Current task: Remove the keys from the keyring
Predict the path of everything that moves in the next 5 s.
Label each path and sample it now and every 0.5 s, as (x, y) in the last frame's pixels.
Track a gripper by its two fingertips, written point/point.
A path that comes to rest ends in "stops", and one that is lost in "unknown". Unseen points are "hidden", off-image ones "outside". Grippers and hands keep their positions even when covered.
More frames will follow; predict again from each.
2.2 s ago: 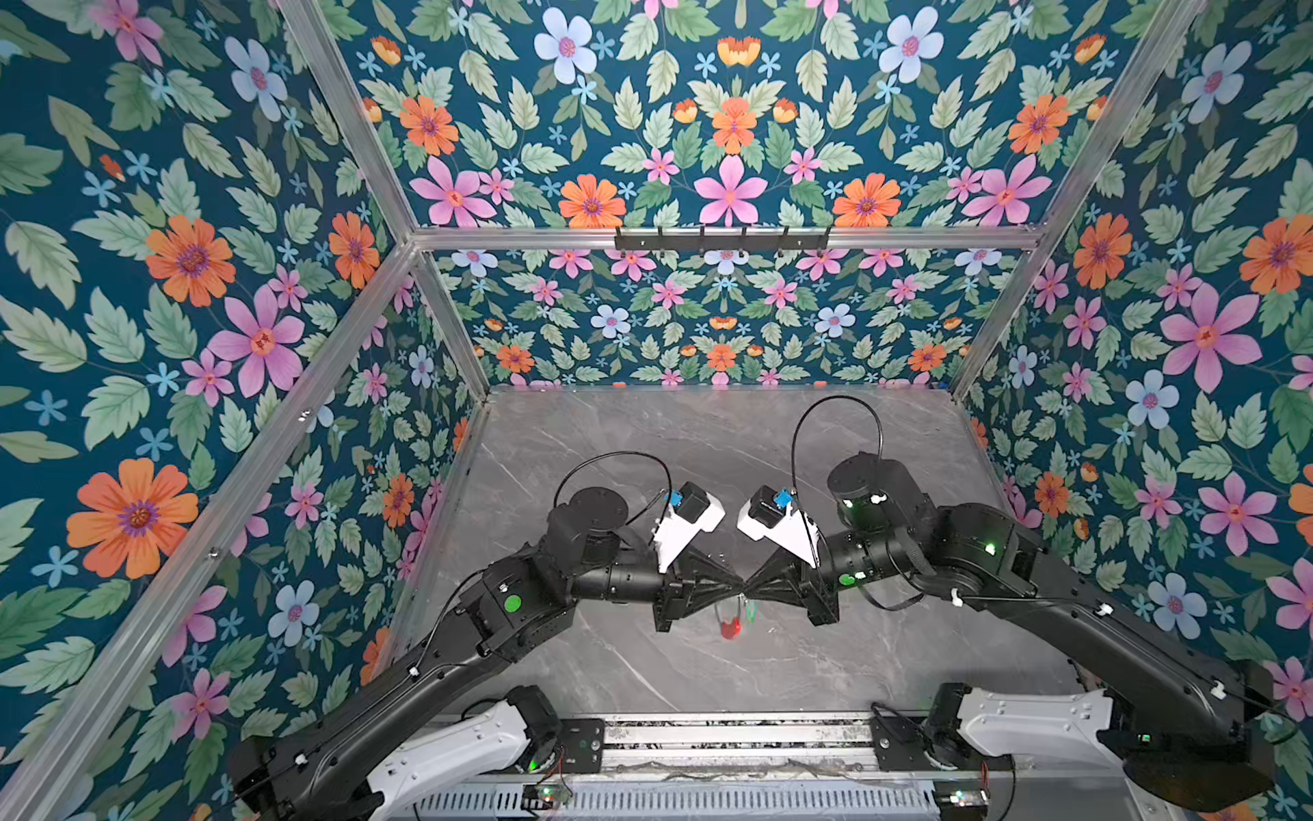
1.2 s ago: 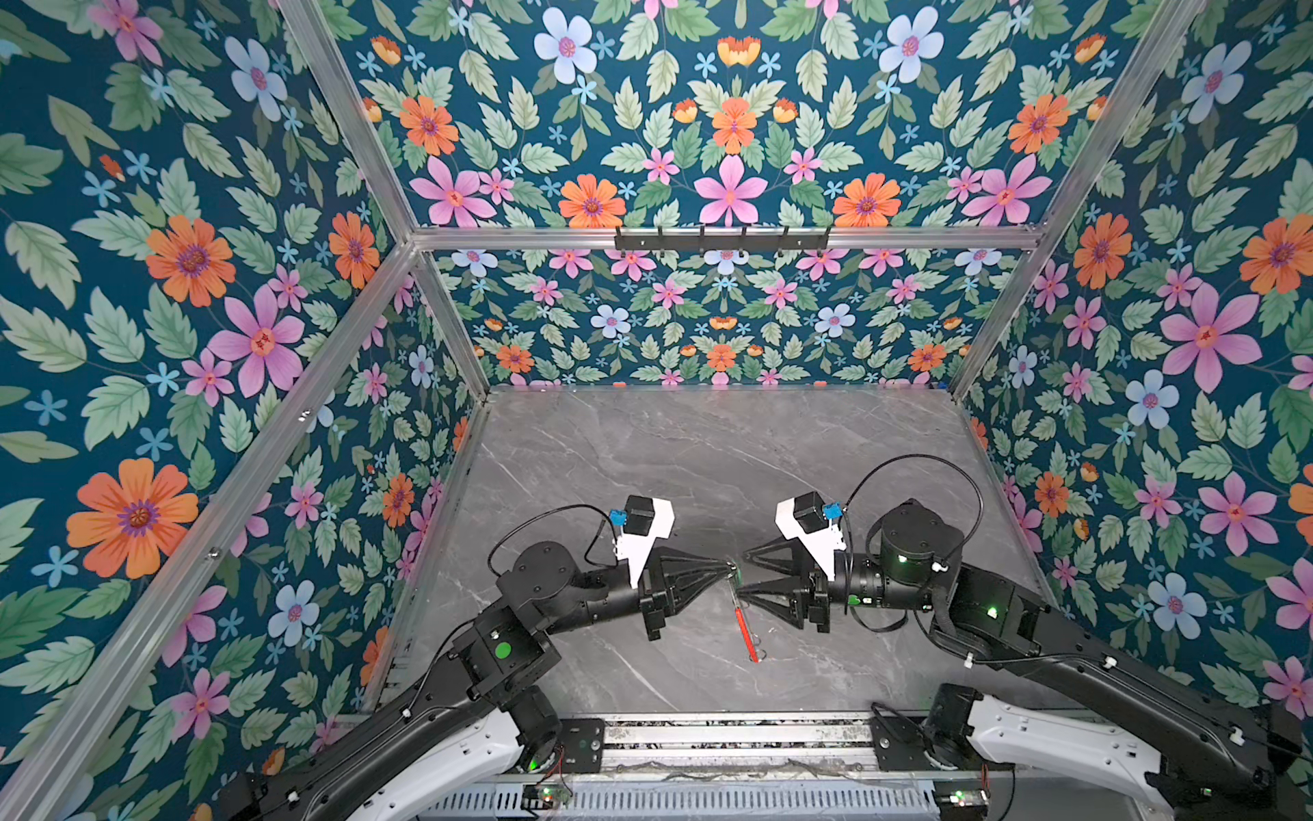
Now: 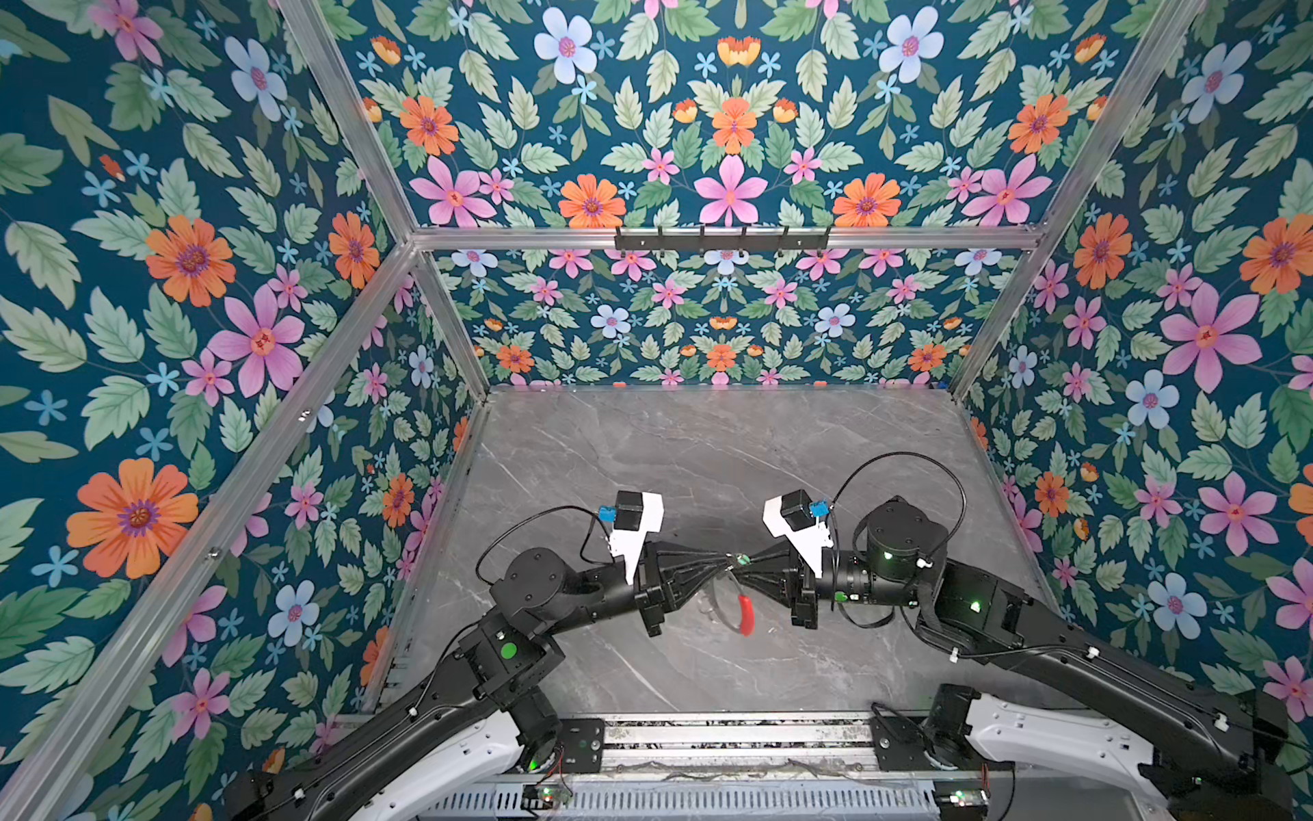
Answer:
large metal keyring with red grip: (730, 599) (727, 604) (725, 614) (724, 628) (724, 626) (714, 628) (736, 617) (741, 621) (739, 630) (734, 632) (736, 621)
key with green tag: (741, 562) (734, 570) (729, 583) (726, 600) (725, 601) (725, 603) (732, 599) (738, 601) (742, 606) (741, 606) (735, 596)
robot's left gripper: (728, 559)/(728, 560) (721, 558)/(721, 558) (722, 562)/(722, 562) (729, 577)/(729, 578) (726, 582)/(726, 582) (724, 581)/(724, 581) (717, 565)/(720, 590) (732, 573)/(738, 589) (740, 583)/(743, 592) (744, 589)/(744, 589) (736, 578)/(736, 578)
robot's right gripper: (730, 572)/(730, 570) (715, 588)/(715, 586) (733, 604)/(737, 575) (734, 592)/(737, 555) (726, 589)/(726, 580) (725, 586)/(725, 585) (735, 579)/(735, 578) (744, 591)/(744, 590) (746, 592)/(747, 591) (744, 592)/(745, 591) (752, 587)/(761, 558)

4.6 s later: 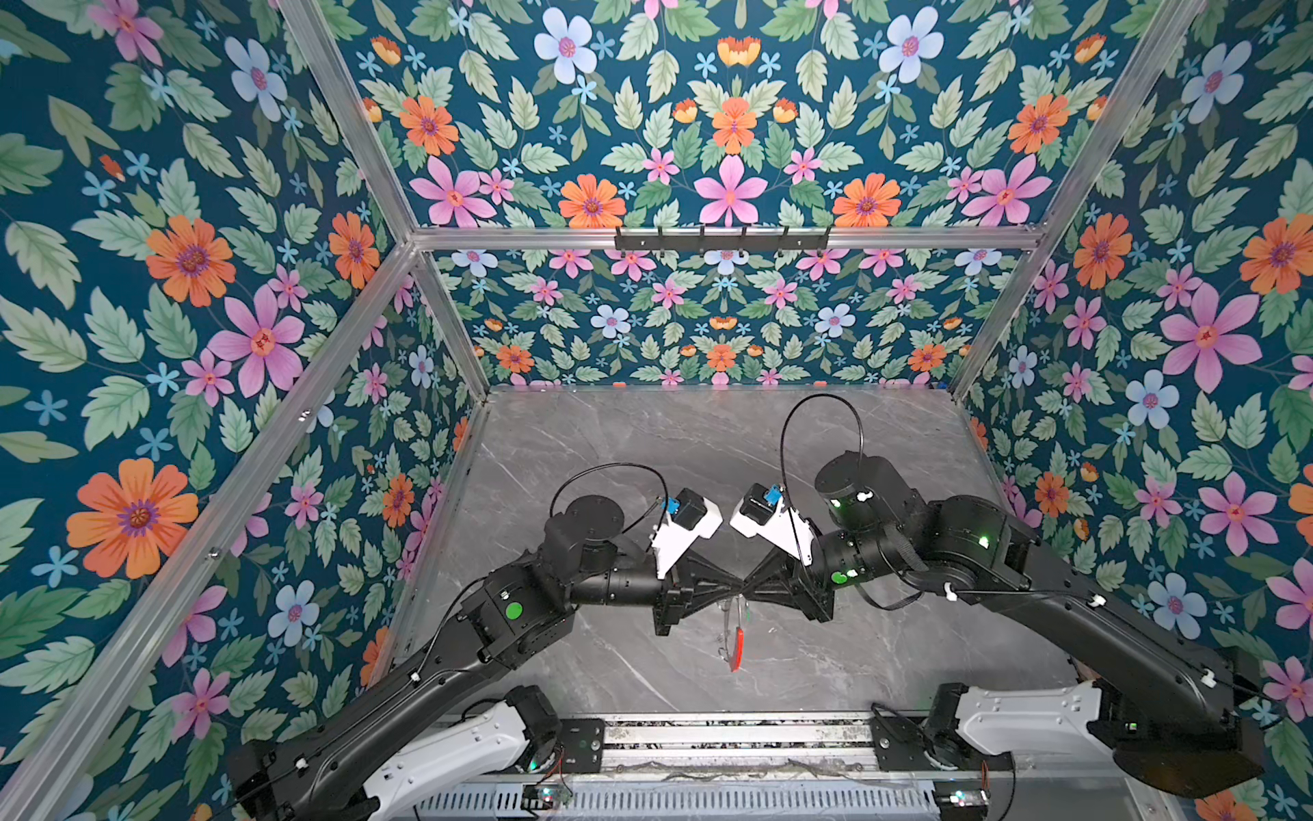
large metal keyring with red grip: (732, 632) (737, 618) (732, 604) (707, 592) (729, 597) (724, 603) (716, 610) (722, 603) (701, 599) (686, 595) (681, 595)
key with green tag: (741, 605) (734, 593) (729, 580) (732, 569) (732, 566) (732, 564) (720, 581) (712, 589) (739, 562) (752, 559) (739, 603)
robot's left gripper: (744, 588)/(744, 589) (733, 576)/(733, 576) (728, 563)/(728, 564) (731, 561)/(731, 561) (729, 562)/(729, 562) (724, 560)/(724, 561) (718, 557)/(718, 557) (722, 555)/(722, 556) (699, 555)/(699, 555) (675, 556)/(675, 557) (678, 555)/(678, 555)
robot's right gripper: (744, 594)/(746, 587) (756, 584)/(766, 554) (733, 586)/(744, 554) (724, 575)/(735, 548) (727, 570)/(734, 552) (731, 568)/(732, 566) (717, 584)/(718, 583) (709, 592)/(709, 590) (745, 574)/(745, 572) (754, 569)/(754, 569) (738, 604)/(739, 604)

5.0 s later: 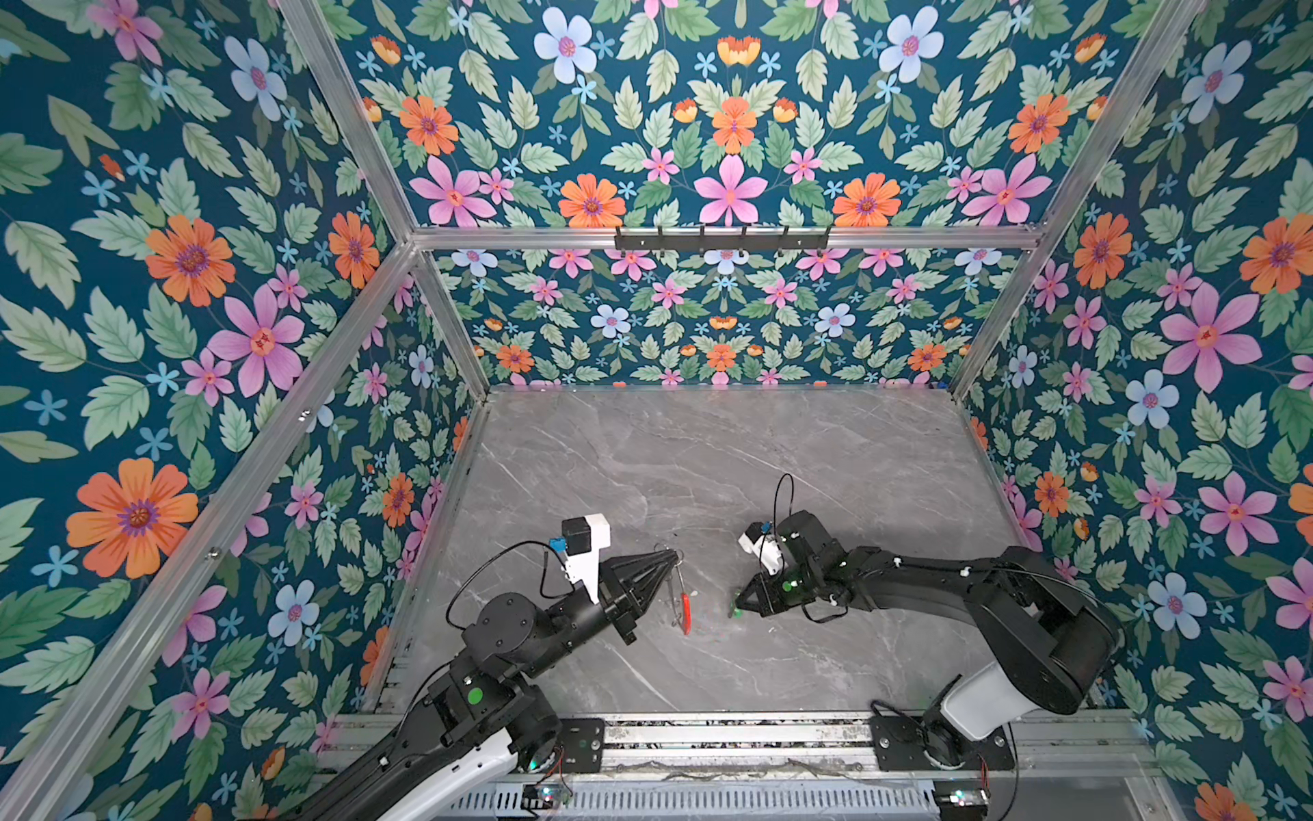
robot's left gripper: (678, 555)/(678, 555) (677, 554)/(677, 554) (678, 550)/(679, 550) (676, 542)/(676, 542) (669, 537)/(673, 540) (629, 522)/(662, 548) (626, 525)/(659, 551) (625, 524)/(661, 547) (594, 499)/(650, 497) (509, 501)/(561, 484) (509, 506)/(559, 496)
robot's right gripper: (738, 604)/(739, 604) (736, 589)/(757, 582) (728, 590)/(745, 565) (660, 612)/(687, 568) (677, 570)/(678, 569) (675, 566)/(676, 564) (664, 582)/(678, 578) (694, 552)/(726, 543) (762, 523)/(813, 512) (836, 493)/(891, 500) (867, 493)/(923, 500)

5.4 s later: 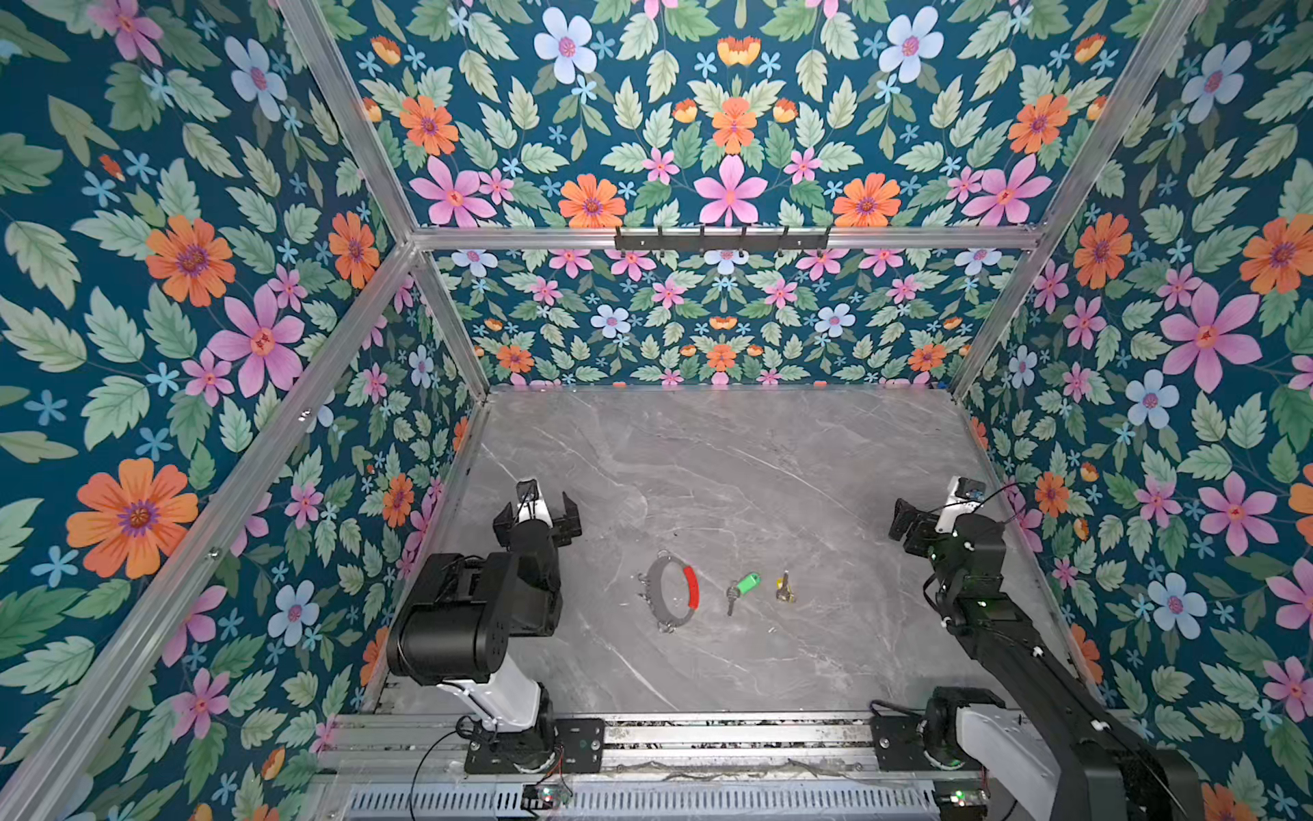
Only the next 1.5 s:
robot's right gripper: (899, 503)/(950, 517) (878, 509)/(926, 516) stops

